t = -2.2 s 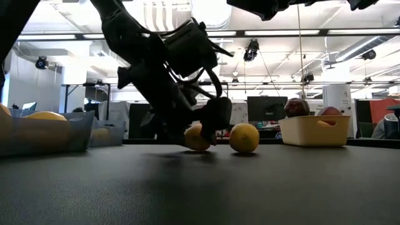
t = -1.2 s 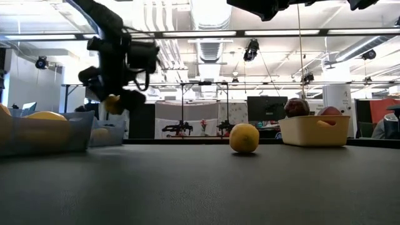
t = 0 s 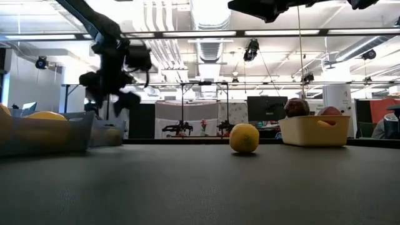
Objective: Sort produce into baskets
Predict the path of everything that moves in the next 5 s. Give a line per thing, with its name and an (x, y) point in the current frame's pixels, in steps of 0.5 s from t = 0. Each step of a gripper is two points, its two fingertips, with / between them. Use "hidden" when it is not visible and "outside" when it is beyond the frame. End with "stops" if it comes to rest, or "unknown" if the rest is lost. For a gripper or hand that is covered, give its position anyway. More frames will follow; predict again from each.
yellow lemon: (244, 138) (244, 138) (244, 138) (244, 138) (244, 138) (240, 139) hidden hidden (100, 119) (98, 130) (98, 135)
left gripper: (100, 109)/(117, 117) (148, 104)/(162, 109) (198, 110)/(219, 105) (228, 115)/(254, 105) (232, 135)/(267, 127) (231, 147)/(263, 144) (177, 121)/(194, 123) (126, 109)/(137, 112) (101, 121)/(113, 123) (90, 119)/(105, 122) (136, 96)/(149, 96)
right gripper: (228, 7)/(229, 3) outside outside outside outside outside (259, 1)/(262, 0) stops

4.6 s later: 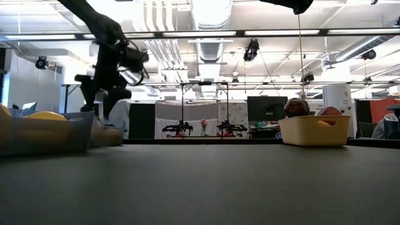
yellow lemon: hidden hidden hidden hidden (399, 140) (353, 139) (275, 139) (224, 139) (189, 116) (130, 86) (107, 111)
left gripper: (90, 116)/(106, 120) (147, 91)/(160, 90) (189, 63)/(188, 51) (210, 74)/(211, 65) (231, 85)/(234, 79) (236, 106)/(240, 105) (228, 133)/(236, 139) (237, 151)/(240, 162) (203, 130)/(211, 136) (132, 99)/(142, 102) (101, 117)/(113, 119)
right gripper: (259, 1)/(262, 0) (259, 1)/(262, 0) (259, 30)/(262, 10) outside outside outside outside (256, 139)/(260, 150) (272, 141)/(276, 147) (265, 142)/(270, 147) (250, 146)/(255, 151)

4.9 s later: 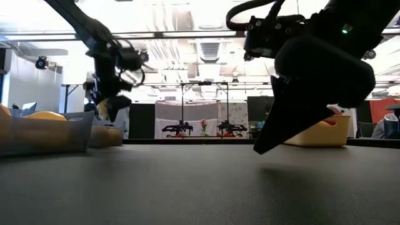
yellow lemon: (107, 109) (107, 119) (106, 128) (106, 135) stops
left gripper: (100, 120)/(113, 122) (104, 107)/(114, 104) (108, 94)/(114, 85) (112, 75)/(109, 61) (115, 61)/(91, 22) (109, 44)/(83, 7) (104, 38)/(82, 16) (100, 46)/(71, 22) (100, 52)/(67, 28) (101, 51)/(67, 28) (101, 56)/(68, 34)
right gripper: (254, 148)/(259, 154) (234, 136)/(239, 141) (214, 124)/(218, 129) (195, 104)/(199, 109) (212, 42)/(216, 47) outside (292, 19)/(296, 22) (305, 24)/(308, 26) (317, 40)/(319, 43) (315, 53)/(318, 56) (310, 63)/(312, 66)

